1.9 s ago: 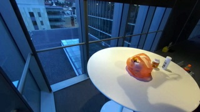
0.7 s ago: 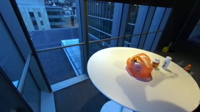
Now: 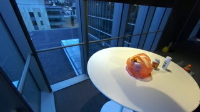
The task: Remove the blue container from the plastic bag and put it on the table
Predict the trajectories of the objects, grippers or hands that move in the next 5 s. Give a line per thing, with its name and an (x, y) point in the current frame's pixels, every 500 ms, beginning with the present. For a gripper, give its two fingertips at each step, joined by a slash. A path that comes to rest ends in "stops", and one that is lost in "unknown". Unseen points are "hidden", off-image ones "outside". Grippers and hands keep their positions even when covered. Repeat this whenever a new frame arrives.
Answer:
gripper: outside/(199, 45) outside/(189, 47) outside/(188, 47) (193, 43)/(178, 45) (180, 45)/(168, 46) (170, 48)/(159, 50) (161, 51)/(150, 53) (158, 52)/(148, 54) (157, 54)/(147, 56) (151, 58)/(142, 60) (147, 58)/(139, 60)

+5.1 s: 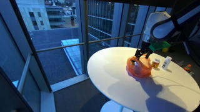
gripper: (147, 58)/(138, 60) (144, 61)/(136, 63) (144, 62)/(136, 64) (142, 65)/(137, 67) (140, 66)/(139, 66) (142, 62)/(136, 64) (143, 61)/(135, 63) (143, 61)/(135, 63) (140, 62)/(133, 64) (140, 63)/(132, 65) (142, 64)/(133, 66)

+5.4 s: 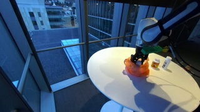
blue container: (137, 66) (138, 61) (139, 55) (141, 50) (149, 55) (155, 66) (157, 73) (156, 77) stops
gripper: (142, 64)/(135, 66) (141, 62)/(134, 64) (141, 54)/(134, 55) (146, 49)/(139, 50) (155, 54)/(148, 54) (163, 65)/(156, 66) (163, 72)/(156, 74) (162, 76)/(155, 78) (162, 76)/(154, 79) (174, 84)/(165, 87) (177, 69)/(167, 71)

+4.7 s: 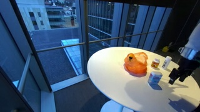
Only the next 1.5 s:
gripper: (180, 82)/(171, 84) (179, 63)/(170, 64) (187, 51)/(175, 50) (189, 44)/(176, 43)

